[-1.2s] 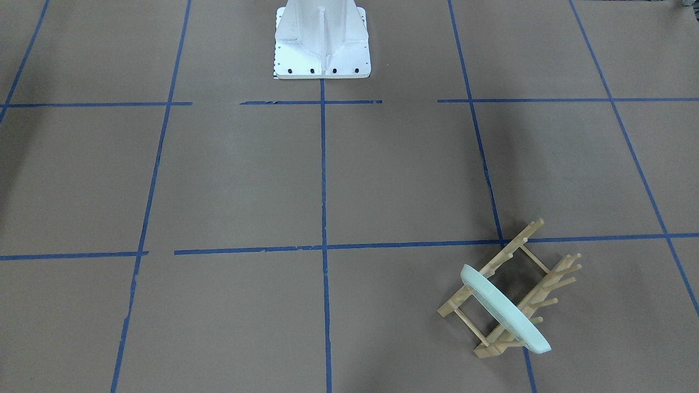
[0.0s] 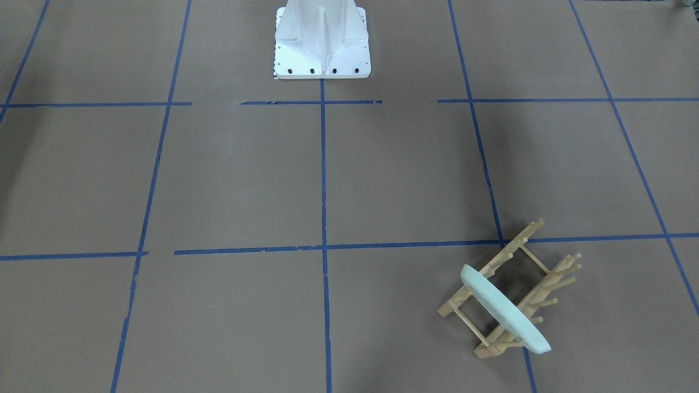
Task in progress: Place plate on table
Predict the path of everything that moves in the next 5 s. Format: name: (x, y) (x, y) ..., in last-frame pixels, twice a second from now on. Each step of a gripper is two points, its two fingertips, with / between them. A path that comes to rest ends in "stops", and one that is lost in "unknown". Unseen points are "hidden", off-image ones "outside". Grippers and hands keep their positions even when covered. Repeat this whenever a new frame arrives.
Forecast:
pale green plate: (505, 309) (505, 309) (505, 309) (505, 309) (505, 309) (505, 305) (506, 301) (504, 275) (475, 234) (426, 190) (408, 167)
robot's left gripper: outside (684, 206)/(655, 204) (599, 256)/(587, 262) (544, 284)/(544, 303) (512, 293)/(504, 307) (504, 300)/(496, 306) (501, 298)/(501, 298) (539, 279)/(539, 279) (431, 214)/(430, 215) (380, 187)/(379, 187) (378, 186)/(377, 186)

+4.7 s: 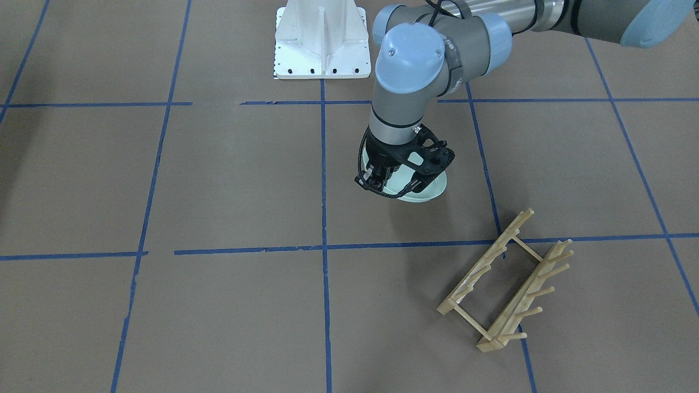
pale green plate: (410, 175) (407, 162) (405, 150) stops
robot's left gripper: (380, 190)/(379, 191) (378, 180)/(377, 181) (383, 164)/(373, 174) (439, 189)/(401, 212) (643, 212)/(585, 218) outside outside outside outside outside outside

